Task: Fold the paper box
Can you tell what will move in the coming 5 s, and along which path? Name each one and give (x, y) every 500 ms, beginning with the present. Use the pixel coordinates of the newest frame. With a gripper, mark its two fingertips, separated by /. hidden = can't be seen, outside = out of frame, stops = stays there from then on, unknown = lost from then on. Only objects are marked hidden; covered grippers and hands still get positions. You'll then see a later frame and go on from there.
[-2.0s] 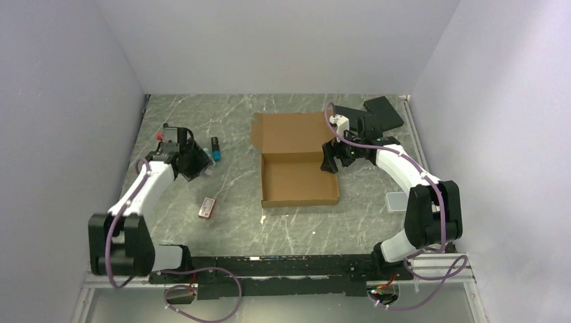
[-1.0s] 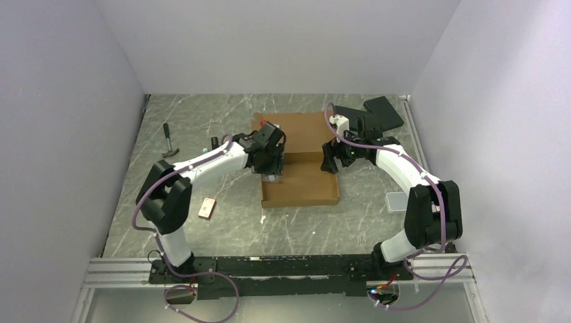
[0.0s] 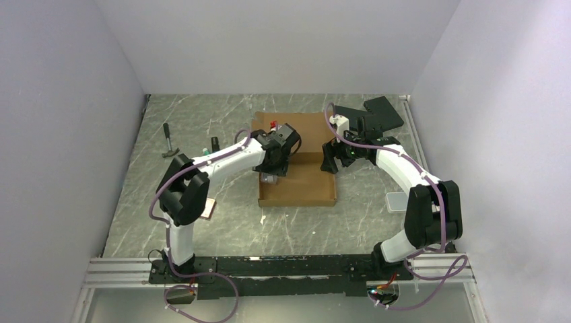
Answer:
small red and white box: (207, 208) (207, 208) (207, 208) (207, 208) (207, 208) (207, 208) (212, 208) (215, 208) (215, 207) (236, 199) (288, 184)
robot's left gripper: (261, 171)/(278, 174) (260, 172)/(277, 175) (233, 176)/(256, 177) (210, 194)/(232, 189) (191, 208)/(215, 199) (200, 208)/(219, 198) (212, 213)/(228, 204) (209, 213)/(224, 202) (208, 208)/(214, 203) (230, 190)/(237, 187) (289, 178)/(296, 178)
robot's right gripper: (322, 168)/(336, 157) (322, 168)/(336, 157) (322, 169)/(337, 157) (331, 163)/(347, 150) stops

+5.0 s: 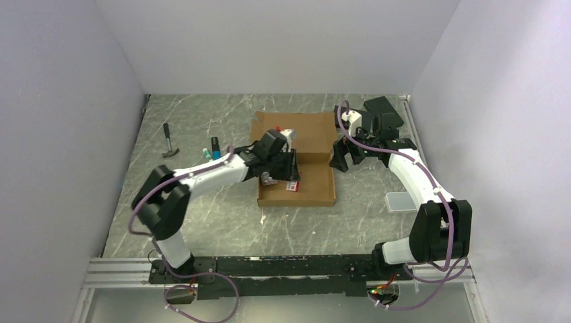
robot's left gripper: (292, 178)/(298, 178) (281, 173)/(298, 177) (224, 154)/(247, 150) (207, 151)/(229, 145) (198, 140)/(218, 132) (201, 148)/(220, 138) (196, 151)/(217, 142) (205, 145)/(224, 138) (210, 142)/(221, 139) (214, 146)/(223, 144) (220, 149)/(225, 149)
robot's right gripper: (330, 164)/(345, 150) (330, 163)/(346, 150) (333, 162)/(348, 148) (340, 161)/(357, 145) (353, 163)/(369, 150) (357, 169)/(373, 157) (362, 170)/(379, 160) stops

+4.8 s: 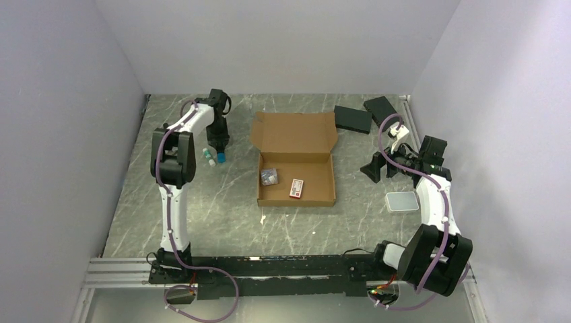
black and blue marker: (220, 151) (221, 154) (236, 160) (259, 158) (277, 173) (287, 183) stops
green and white glue stick: (209, 157) (209, 157) (209, 157) hidden (209, 157) (209, 157) hidden (209, 157) (208, 158) (214, 159) (231, 155)
robot's left gripper: (218, 149)/(224, 148) (220, 151)/(226, 150) (236, 155)/(241, 154) (256, 150)/(260, 150) (284, 166)/(288, 166) (277, 164)/(290, 167) (229, 153)/(251, 150) (207, 163)/(221, 156) (205, 168)/(216, 163) (210, 164)/(210, 164) (225, 164)/(226, 163)

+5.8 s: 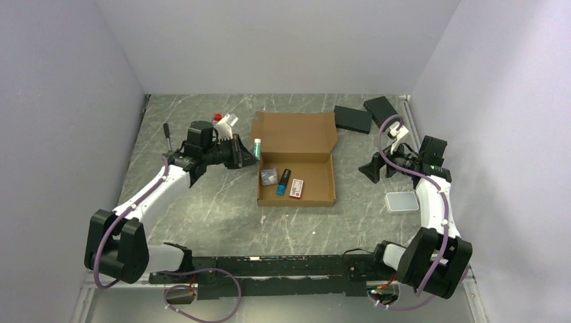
green and white glue stick: (258, 149) (272, 153) (286, 158) (300, 166) (308, 184) (323, 189) (314, 188) (305, 187) (305, 187) (305, 188) (304, 193)
robot's left gripper: (258, 162)/(259, 162) (272, 165)/(273, 165) (285, 172)/(286, 172) (296, 178)/(297, 178) (295, 181)/(304, 183) (267, 159)/(286, 163) (225, 141)/(240, 132) (236, 133)/(244, 121) (241, 136)/(248, 125) (251, 132)/(253, 128) (252, 134)/(252, 134)
robot's right gripper: (360, 168)/(376, 154) (360, 168)/(376, 154) (360, 168)/(376, 154) (360, 168)/(376, 154) (360, 168)/(376, 154) (359, 168)/(375, 154) (349, 155)/(365, 148) (331, 116)/(348, 121) (328, 127)/(340, 133) (330, 124)/(333, 126) (335, 130)/(336, 131)

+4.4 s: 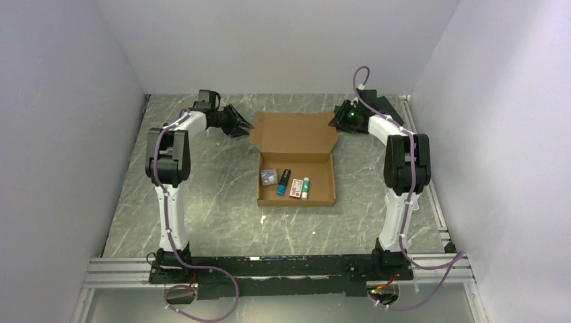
brown cardboard box: (295, 160) (295, 160) (295, 160) (295, 162) (296, 167) (298, 167) (299, 168) (300, 168) (300, 168) (300, 170) (300, 173)
small clear plastic bag: (269, 177) (268, 182) (267, 187) (266, 193) (269, 198) stops
small red and white box: (296, 188) (296, 193) (295, 199) (295, 204) (297, 210) stops
black and blue marker: (283, 182) (283, 187) (282, 192) (282, 197) (284, 203) stops
green and white glue stick: (305, 187) (305, 193) (304, 199) (304, 204) (306, 210) (307, 212) stops
robot's left gripper: (249, 133)/(253, 128) (253, 134)/(253, 134) (251, 132)/(251, 132) (252, 137)/(252, 137) (254, 143)/(254, 143) (254, 146)/(254, 146) (257, 147)/(257, 147) (257, 150)/(257, 150) (258, 151)/(258, 151) (256, 152)/(256, 153) (249, 156)/(260, 162)
robot's right gripper: (330, 124)/(334, 126) (335, 131)/(335, 131) (337, 130)/(338, 130) (338, 131)/(338, 131) (333, 138)/(337, 138) (343, 140)/(356, 125) (326, 115)/(335, 97) (326, 113)/(336, 98) (323, 116)/(329, 106) (325, 115)/(325, 115) (328, 122)/(328, 122)

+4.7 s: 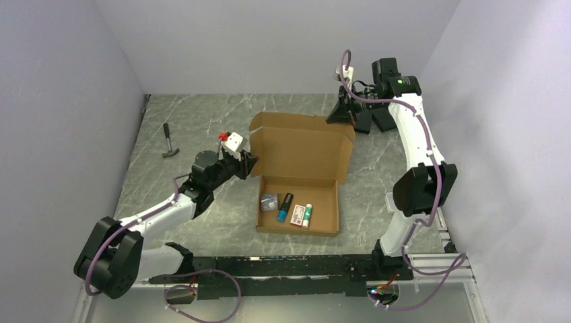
brown cardboard box: (300, 172) (300, 173) (300, 174) (299, 174) (299, 176) (299, 180) (297, 184) (294, 187) stops
robot's left gripper: (254, 154)/(258, 157) (234, 153)/(248, 156) (238, 159)/(240, 158) (257, 160)/(258, 160) (256, 164)/(259, 164) (257, 167)/(260, 167) (255, 173)/(258, 173) (250, 179)/(253, 178) (246, 181)/(253, 179) (239, 169)/(251, 168) (252, 164)/(253, 164)
robot's right gripper: (327, 120)/(327, 120) (328, 122)/(328, 122) (328, 124)/(328, 124) (325, 125)/(325, 125) (324, 129)/(324, 128) (324, 135)/(324, 135) (322, 143)/(322, 142) (320, 147)/(320, 147) stops

